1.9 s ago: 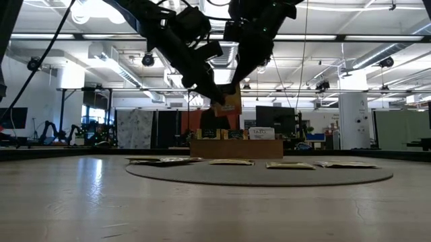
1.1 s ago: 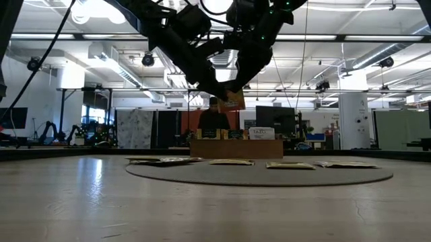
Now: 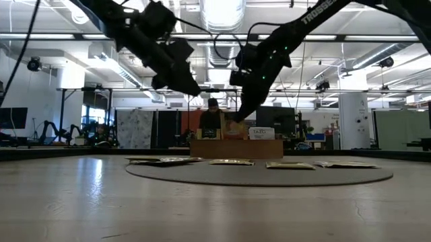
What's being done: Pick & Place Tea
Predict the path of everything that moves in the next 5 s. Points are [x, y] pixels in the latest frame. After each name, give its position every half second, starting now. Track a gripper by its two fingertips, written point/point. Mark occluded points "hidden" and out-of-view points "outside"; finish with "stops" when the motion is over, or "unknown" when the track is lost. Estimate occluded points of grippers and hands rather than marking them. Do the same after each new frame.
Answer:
orange tea packet: [234, 126] [235, 131] [237, 135] [238, 139] [238, 139] [238, 139] [238, 139] [238, 139] [238, 139] hidden hidden
robot's left gripper: [196, 94]/[199, 93] [175, 95]/[179, 93] [171, 102]/[175, 100] [164, 110]/[168, 109] [165, 109]/[168, 106] [157, 112]/[161, 108] [156, 109]/[160, 104] [148, 95]/[154, 87] [135, 107]/[138, 100] [113, 146]/[115, 143] [127, 148]/[129, 146]
robot's right gripper: [236, 122]/[236, 122] [242, 132]/[242, 132] [242, 133]/[241, 133] [241, 115]/[242, 116] [231, 106]/[234, 110] [221, 98]/[223, 102] [218, 51]/[219, 55] [230, 37]/[230, 43] [228, 70]/[231, 76] [197, 114]/[202, 119] [169, 142]/[178, 150]

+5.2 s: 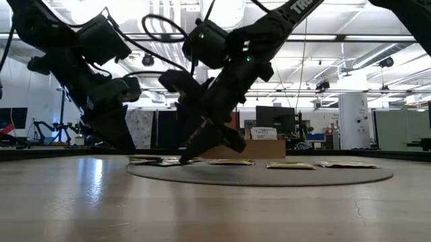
round grey placemat: [259, 171] [279, 172] [277, 171] [273, 170] [273, 170] [274, 170] [274, 170] [274, 170] [274, 170] [255, 170] [246, 170]
green tea packet: [145, 159] [162, 160] [166, 160] [160, 153] [160, 150] [160, 148] [159, 159] [159, 159] [159, 159] [138, 161] [131, 161]
yellow tea packet: [345, 164] [364, 165] [362, 164] [356, 164] [357, 164] [358, 164] [358, 164] [357, 164] [357, 164] [333, 163] [316, 164]
yellow tea packet: [290, 165] [306, 165] [305, 165] [300, 165] [301, 165] [302, 165] [302, 165] [302, 165] [302, 165] [284, 165] [274, 165]
gold tea packet: [231, 162] [244, 162] [245, 162] [242, 161] [242, 161] [243, 161] [243, 161] [243, 161] [243, 161] [228, 161] [222, 161]
dark foil tea packet: [164, 162] [179, 162] [181, 161] [177, 161] [178, 161] [178, 161] [178, 161] [178, 161] [178, 161] [163, 161] [156, 161]
pale foil tea packet: [183, 159] [194, 159] [195, 159] [191, 159] [191, 159] [191, 159] [191, 159] [191, 159] [191, 159] [178, 159] [172, 159]
robot's left gripper: [131, 153]/[133, 150] [149, 164]/[152, 161] [154, 160]/[156, 158] [155, 162]/[158, 159] [156, 162]/[159, 159] [148, 130]/[150, 126] [165, 105]/[167, 100] [207, 106]/[209, 101] [256, 126]/[259, 122] [235, 162]/[239, 159] [244, 156]/[248, 152]
robot's right gripper: [169, 151]/[179, 159] [177, 143]/[188, 152] [191, 158]/[203, 164] [172, 146]/[181, 153] [157, 129]/[164, 137] [158, 116]/[164, 125] [249, 143]/[254, 145] [332, 147]/[337, 148] [381, 159]/[386, 160] [353, 163]/[358, 165] [315, 161]/[320, 164]

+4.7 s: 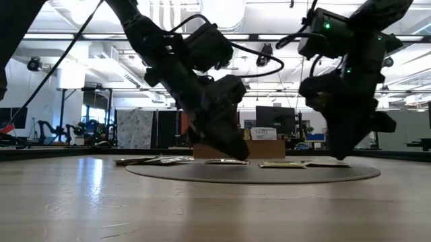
round grey placemat: [253, 170] [241, 170] [241, 170] [241, 170] [237, 170] [233, 170] [237, 171] [240, 171] [240, 172] [226, 180] [222, 181]
green tea packet: [135, 161] [128, 161] [128, 161] [128, 161] [125, 161] [123, 161] [119, 161] [116, 162] [116, 162] [61, 167] [39, 169]
yellow tea packet: [325, 163] [310, 164] [310, 164] [310, 164] [310, 163] [304, 163] stops
yellow tea packet: [282, 165] [268, 165] [268, 165] [267, 165] [260, 164] [255, 164] [259, 164] [261, 165] [261, 165] [258, 168] [255, 169]
gold tea packet: [227, 161] [218, 161] [218, 161] [218, 161] [213, 161] [210, 161] [211, 162] [211, 162] [211, 162] [198, 164] [195, 165]
dark foil tea packet: [160, 161] [154, 161] [154, 161] [154, 161] [151, 161] [148, 161] [146, 162] [145, 163] [145, 163] [115, 167] [111, 167]
pale foil tea packet: [176, 159] [170, 159] [170, 159] [170, 159] [168, 159] [166, 159] [164, 159] [164, 159] [164, 159] [137, 162] [134, 162]
robot's left gripper: [242, 158]/[246, 154] [256, 139]/[259, 133] [280, 123]/[283, 115] [302, 155]/[307, 148] [293, 149]/[298, 142] [282, 159]/[287, 154] [283, 168]/[288, 164] [291, 166]/[297, 162] [290, 168]/[295, 164] [291, 173]/[296, 169] [295, 170]/[300, 166]
robot's right gripper: [334, 158]/[340, 160] [290, 139]/[294, 143] [312, 144]/[316, 146] [329, 159]/[332, 160] [326, 165]/[330, 167] [321, 161]/[325, 164] [318, 162]/[321, 164] [300, 153]/[303, 156] [311, 160]/[314, 161] [297, 158]/[300, 162] [307, 161]/[308, 163]

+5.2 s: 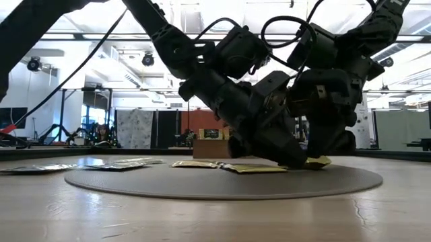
yellow tea packet: [306, 163] [286, 138] [255, 13] hidden hidden hidden hidden hidden hidden hidden hidden
robot's left gripper: [295, 164]/[300, 160] [270, 124]/[274, 118] [217, 18]/[221, 14] outside outside outside outside outside outside outside outside
robot's right gripper: [312, 165]/[312, 165] [294, 137]/[294, 137] [264, 28]/[264, 28] outside outside outside outside outside outside outside outside

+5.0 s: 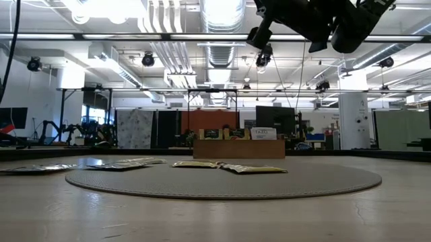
yellow tea packet: hidden hidden [210, 1] [195, 20] [174, 39] [176, 41] [186, 39] [193, 41] [197, 33] [201, 18] [205, 3]
robot's left gripper: outside outside outside [184, 34]/[184, 34] [156, 51]/[156, 51] [168, 41]/[168, 41] [177, 43]/[177, 43] [181, 44]/[181, 44] [179, 37]/[180, 35] [171, 5]/[172, 2] [183, 5]/[182, 2]
robot's right gripper: outside outside outside outside/[232, 8] [232, 59]/[233, 66] [209, 19]/[209, 25] [194, 27]/[195, 32] [196, 38]/[196, 38] [206, 56]/[206, 56] [211, 10]/[211, 10] [215, 2]/[215, 2]

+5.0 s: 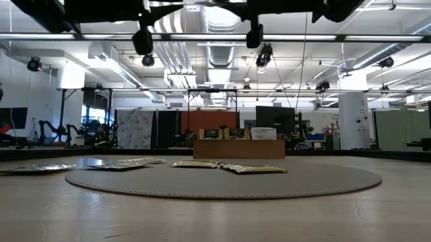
yellow tea packet: [205, 3] [201, 2] [201, 1] [201, 1] [201, 1] [201, 2] [200, 5] [197, 19] [195, 33] [206, 39] [216, 41]
robot's left gripper: [183, 5]/[182, 2] outside outside outside [193, 15]/[193, 1] [193, 10]/outside [201, 8]/[202, 4] [200, 7]/[200, 7] [184, 36]/[184, 36] [197, 45]/[197, 45] [208, 50]/[208, 50]
robot's right gripper: [215, 2]/[215, 2] [205, 2]/[205, 3] [205, 3]/[205, 3] [205, 3]/[205, 3] [205, 2]/[205, 2] [205, 2]/[205, 2] [205, 2]/[205, 3] outside/[205, 4] [212, 11]/[215, 24] [220, 21]/[221, 27] [216, 30]/[216, 34]

